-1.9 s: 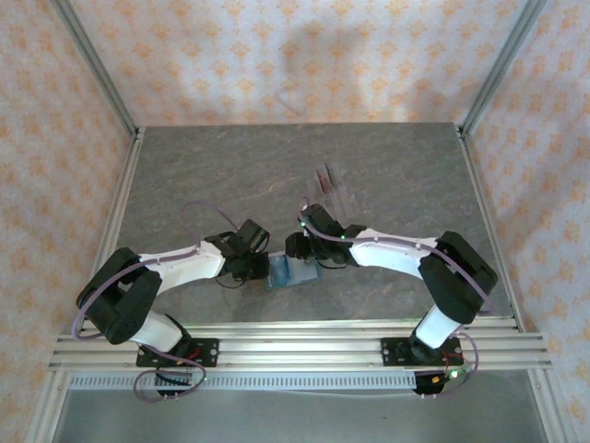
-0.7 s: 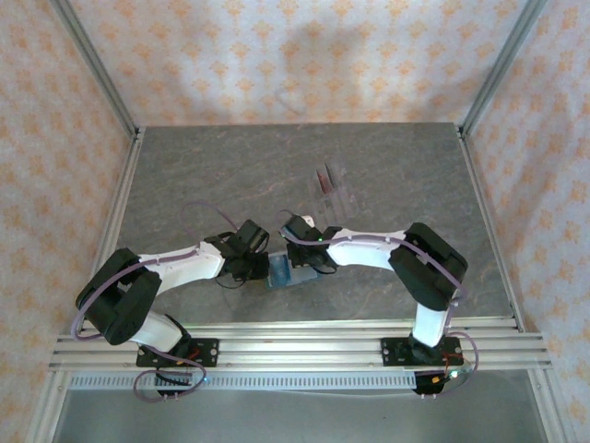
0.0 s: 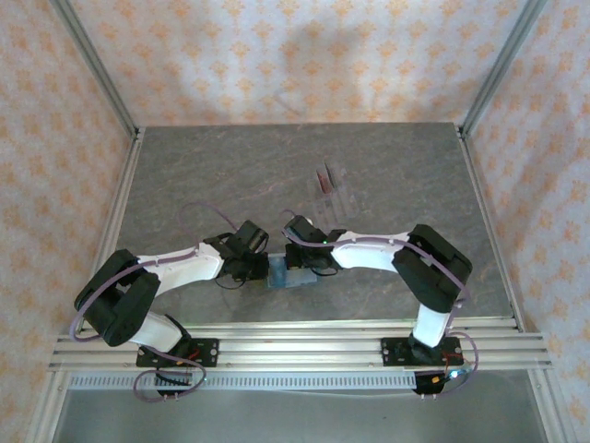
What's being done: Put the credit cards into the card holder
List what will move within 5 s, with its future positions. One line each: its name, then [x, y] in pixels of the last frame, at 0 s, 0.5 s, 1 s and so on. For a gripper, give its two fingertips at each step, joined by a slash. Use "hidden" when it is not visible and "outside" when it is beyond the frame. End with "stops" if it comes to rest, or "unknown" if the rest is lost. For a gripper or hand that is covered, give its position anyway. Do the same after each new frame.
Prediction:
robot's left gripper: [262, 272]/[264, 271] [262, 272]/[264, 271] [262, 272]/[264, 272] [262, 272]/[264, 271] [262, 272]/[264, 271] [262, 272]/[264, 271] [257, 274]/[261, 274] [241, 276]/[251, 275] [246, 273]/[266, 271] [251, 275]/[271, 274] [259, 270]/[276, 269]
robot's right gripper: [294, 257]/[294, 257] [278, 258]/[282, 258] [274, 251]/[285, 252] [299, 259]/[314, 260] [300, 264]/[314, 265] [297, 263]/[308, 265] [270, 265]/[282, 268] [265, 261]/[279, 265] [291, 285]/[301, 286] [296, 285]/[305, 286] [312, 276]/[322, 277]

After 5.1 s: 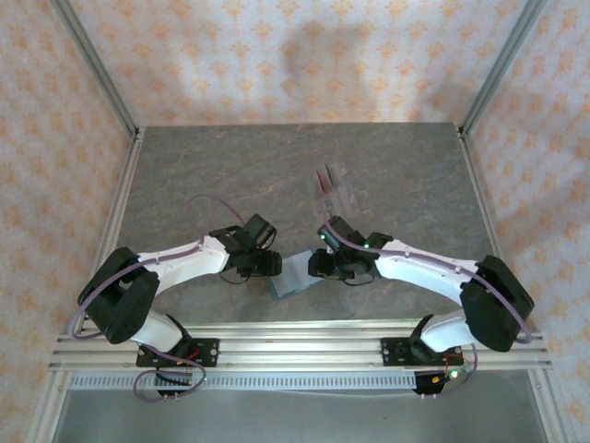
black credit card: [329, 176] [329, 176] [329, 176] [329, 176] [328, 172] hidden [317, 226] [303, 242] [292, 255] [291, 259] [290, 260]
robot's right gripper: [313, 270]/[324, 271] [329, 193]/[341, 196] [325, 172]/[335, 172] [325, 175]/[332, 175] [327, 173]/[329, 173] [332, 162]/[332, 162] [332, 183]/[332, 183] [309, 253]/[309, 253] [297, 259]/[297, 259] stops

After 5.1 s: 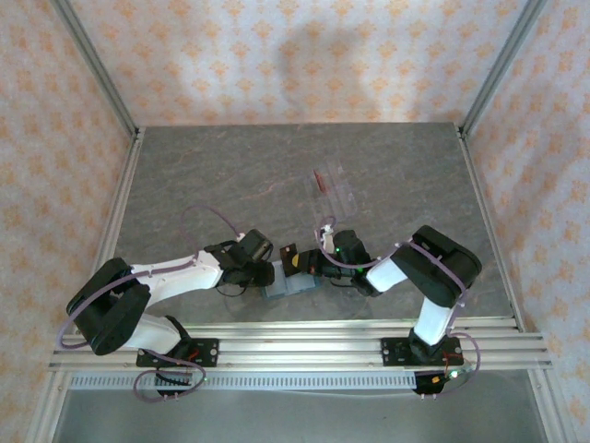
black credit card: [289, 260] [288, 260] [288, 261] [288, 265] [288, 272] [289, 273] [286, 274] [284, 274] [283, 276] stops
robot's right gripper: [294, 261]/[294, 261] [292, 261]/[292, 261] [292, 262]/[292, 262] [292, 266]/[292, 266] [291, 274]/[291, 274] [292, 275]/[292, 275] [290, 275]/[290, 275] [291, 276]/[291, 276] [290, 278]/[290, 278] [286, 280]/[288, 280] [283, 281]/[285, 282]

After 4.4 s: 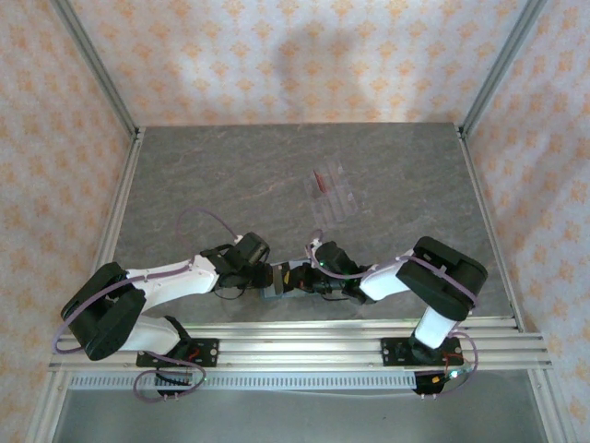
robot's right gripper: [287, 280]/[288, 280] [284, 282]/[285, 282] [284, 281]/[291, 283] [286, 282]/[296, 284] [291, 283]/[299, 284] [295, 284]/[296, 284] [291, 285]/[291, 285] [298, 274]/[306, 275] [305, 274]/[316, 273] stops

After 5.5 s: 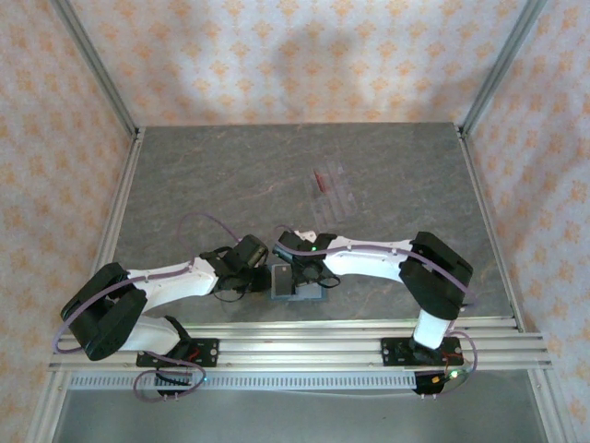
robot's left gripper: [263, 283]/[268, 282] [264, 283]/[269, 283] [264, 283]/[269, 283] [263, 283]/[268, 283] [247, 284]/[257, 283] [246, 282]/[263, 280] [259, 274]/[277, 274] [262, 278]/[277, 278] stops
robot's right gripper: [311, 271]/[311, 271] [302, 270]/[302, 270] [282, 270]/[292, 269] [276, 267]/[287, 268] [269, 269]/[280, 270] [273, 250]/[286, 253] [309, 199]/[321, 201] [314, 174]/[323, 173] [311, 177]/[319, 176] [314, 180]/[317, 180] [318, 176]/[318, 176]

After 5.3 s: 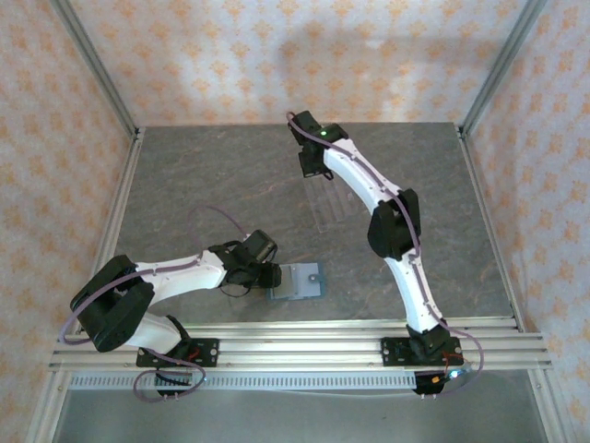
red credit card: hidden [321, 223] [304, 250] [297, 260] [293, 265] [293, 267] [291, 267] [292, 270] [292, 276] [290, 279] [289, 281]
robot's right gripper: [320, 167]/[320, 167] [328, 200]/[328, 200] [307, 251]/[307, 251] [303, 259]/[303, 259] [297, 260]/[297, 260] [298, 264]/[298, 264] [296, 264]/[296, 264] [298, 269]/[298, 269] [300, 274]/[300, 274] [298, 278]/[298, 278] [295, 279]/[295, 279]

